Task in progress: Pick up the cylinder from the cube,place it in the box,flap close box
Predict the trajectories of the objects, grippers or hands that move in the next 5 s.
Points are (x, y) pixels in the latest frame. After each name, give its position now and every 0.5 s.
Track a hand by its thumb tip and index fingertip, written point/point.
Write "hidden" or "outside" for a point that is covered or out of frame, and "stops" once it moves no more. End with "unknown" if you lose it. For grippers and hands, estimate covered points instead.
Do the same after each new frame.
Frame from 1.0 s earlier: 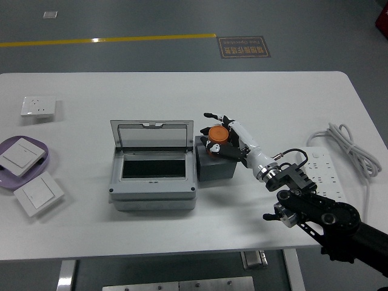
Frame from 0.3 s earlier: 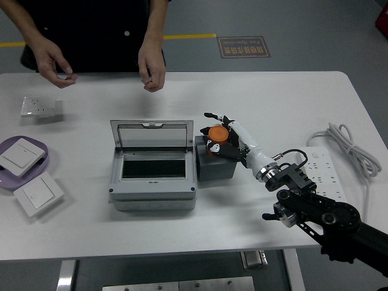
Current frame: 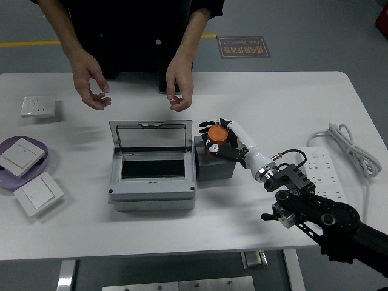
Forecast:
orange cylinder: (217, 142) (226, 142) (227, 120) (168, 142) (162, 164) (170, 154) (171, 152) (168, 152) (164, 161) (154, 173) (158, 172)
gray cube with round hole: (215, 158) (222, 164) stops
black and white robot hand: (207, 142)/(199, 125) (213, 137)/(207, 124) (212, 114)/(207, 99) (146, 145)/(135, 134) (139, 176)/(129, 159) (153, 164)/(144, 155) (154, 163)/(143, 154) (149, 162)/(135, 152) (138, 160)/(138, 141) (118, 150)/(134, 141) (119, 119)/(125, 114)
human hand on the left: (107, 91)/(102, 109) (125, 115)/(104, 144) (132, 118)/(113, 150) (130, 120)/(113, 150) (130, 121)/(113, 152) (131, 121)/(113, 152) (131, 121)/(113, 152) (132, 121)/(115, 152) (132, 119)/(115, 151) stops
human hand on the right: (170, 99)/(174, 109) (169, 118)/(196, 136) (175, 123)/(195, 150) (178, 122)/(196, 146) (180, 122)/(195, 149) (181, 121)/(196, 148) stops

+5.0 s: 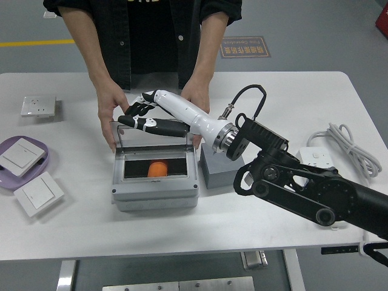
gray box with transparent flap: (155, 167) (155, 167) (155, 172) stops
black and white robot hand: (119, 119)/(125, 114) (132, 114)/(142, 116) (134, 129)/(143, 129) (136, 139)/(144, 142) (177, 109)/(180, 109) (236, 90)/(237, 85) (272, 95)/(275, 86) (282, 94)/(289, 79) (282, 94)/(286, 83) (277, 93)/(278, 84) (274, 88)/(274, 79)
human hand on the left: (130, 118)/(115, 152) (132, 119)/(115, 151) (133, 121)/(114, 151) (124, 108)/(105, 137) (84, 74)/(72, 89) (21, 67)/(15, 72) outside outside outside outside outside
human hand on the right: (182, 119)/(196, 149) (182, 119)/(196, 149) (182, 120)/(198, 146) (176, 108)/(187, 125) outside outside outside outside outside outside outside

